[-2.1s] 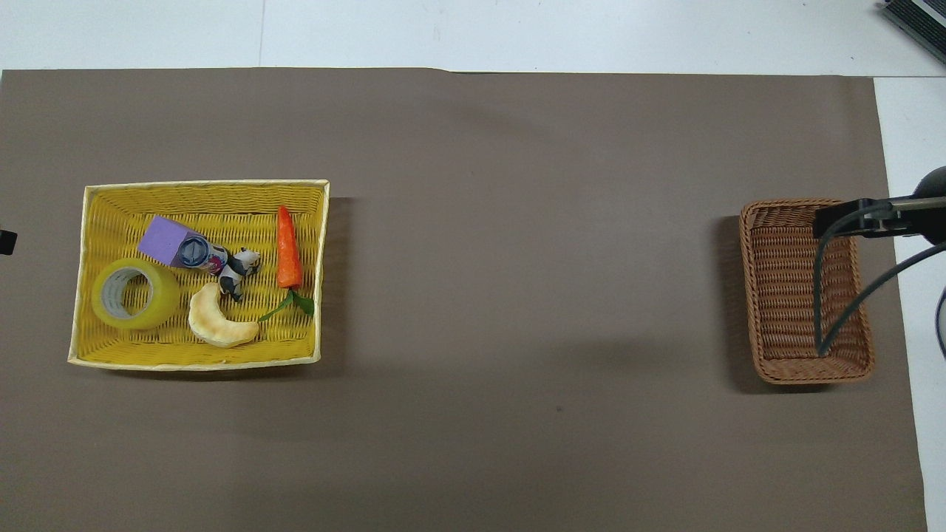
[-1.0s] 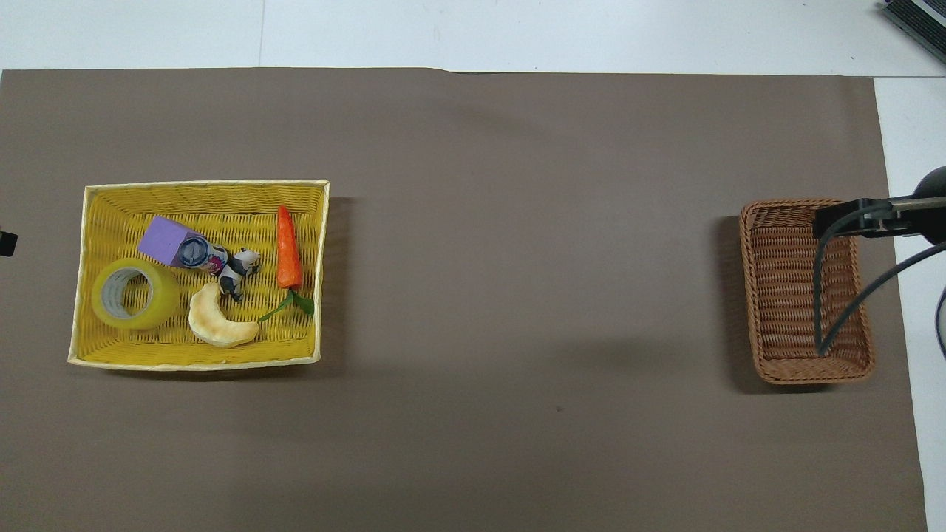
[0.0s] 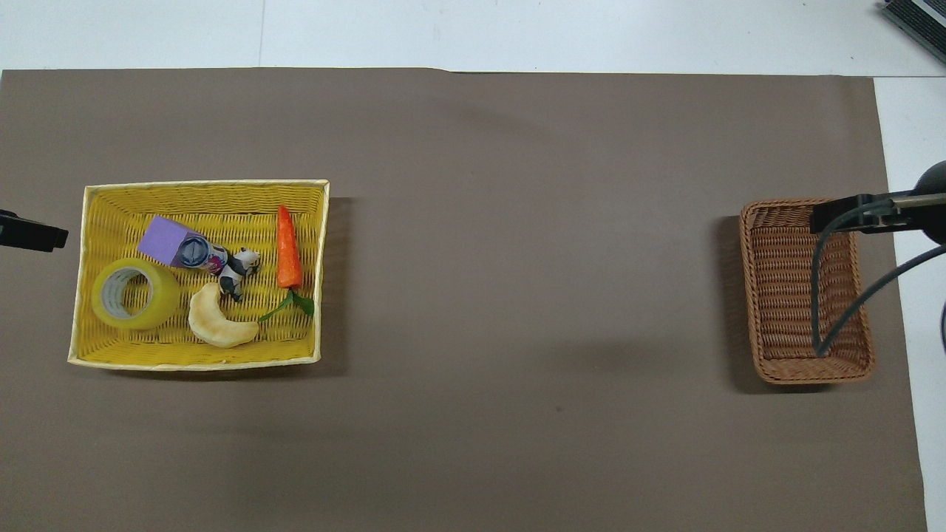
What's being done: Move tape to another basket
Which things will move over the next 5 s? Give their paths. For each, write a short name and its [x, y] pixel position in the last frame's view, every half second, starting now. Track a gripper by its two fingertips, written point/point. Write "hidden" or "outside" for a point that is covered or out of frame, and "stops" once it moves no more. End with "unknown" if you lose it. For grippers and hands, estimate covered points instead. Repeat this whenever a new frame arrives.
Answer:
yellow tape roll: [135, 294] [135, 294] [135, 294] [135, 294] [141, 295] [126, 279] [221, 262] [368, 248] [481, 233] [519, 213] [524, 201]
robot's left gripper: [59, 233]/outside [81, 267]/[25, 237] [130, 264]/[84, 233] [136, 278]/[107, 256] [127, 277]/[116, 268] [97, 262]/[86, 254] [201, 251]/[188, 247] [346, 241]/[333, 242] [466, 235]/[453, 239] [501, 215]/[488, 221] [503, 213]/[490, 218]
robot's right gripper: [903, 219]/[818, 222] [855, 217]/[780, 217] [781, 219]/[722, 215] [713, 218]/[667, 220] [656, 212]/[613, 214] [652, 210]/[610, 211] [654, 209]/[612, 211] [623, 195]/[579, 199] [567, 196]/[519, 202] [555, 188]/[515, 188] [543, 187]/[516, 185]

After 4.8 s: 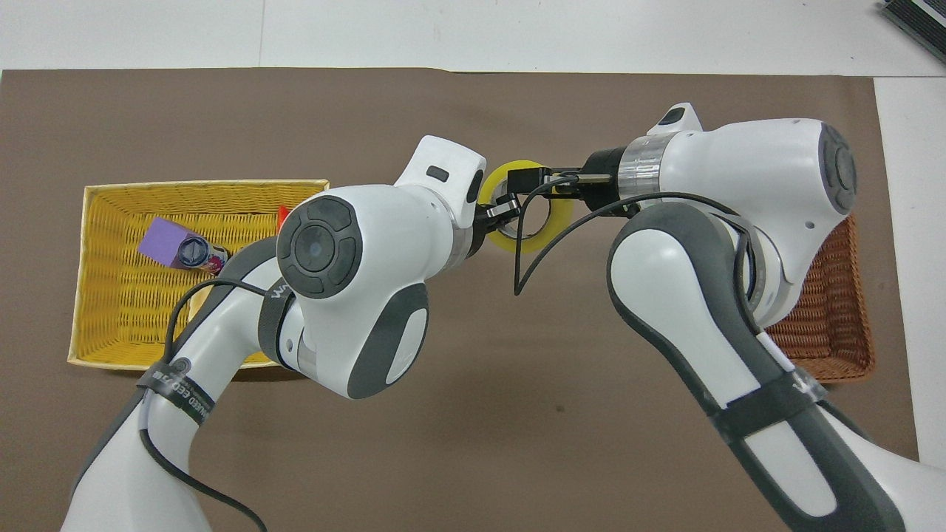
yellow tape roll: [526, 205] [521, 193] [522, 210] [538, 227] [597, 234] [697, 232] [777, 242] [799, 287] [807, 304] [820, 303] [826, 303]
robot's left gripper: [503, 213]/[490, 218] [516, 209]/[478, 225] [441, 219]/[377, 239] [300, 211]/[232, 209] [153, 189]/[79, 172] [83, 205]/outside [70, 203]/outside stops
robot's right gripper: [543, 187]/[516, 185] [538, 189]/[523, 188] [535, 207]/[535, 207] [553, 222]/[553, 222] [607, 230]/[607, 230] [716, 232]/[716, 232] [804, 237]/[804, 237] [843, 287]/[843, 287] [841, 301]/[811, 304] [872, 266]/[811, 272] [881, 211]/[809, 215]

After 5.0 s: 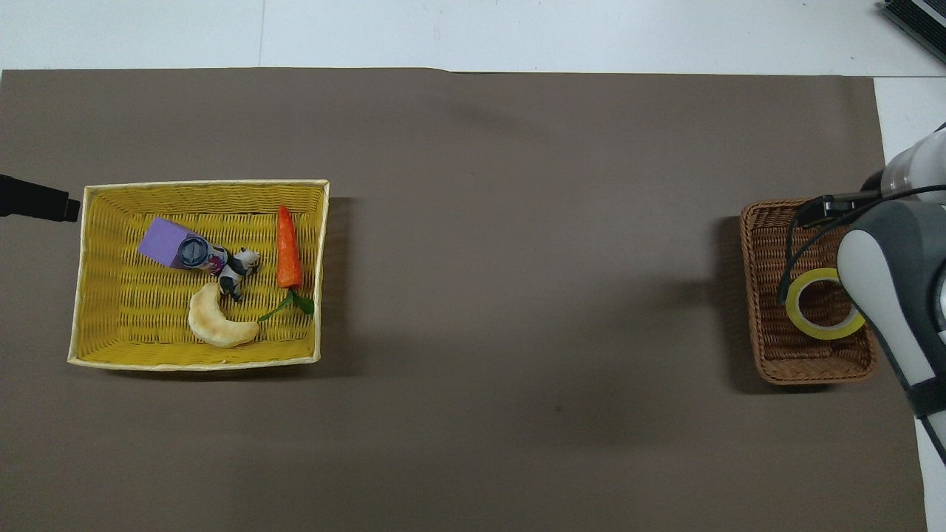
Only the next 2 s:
robot's right gripper: [881, 215]/[810, 219] [858, 200]/[782, 204] [879, 240]/[800, 245] [885, 259]/[804, 255] [871, 261]/[793, 254]

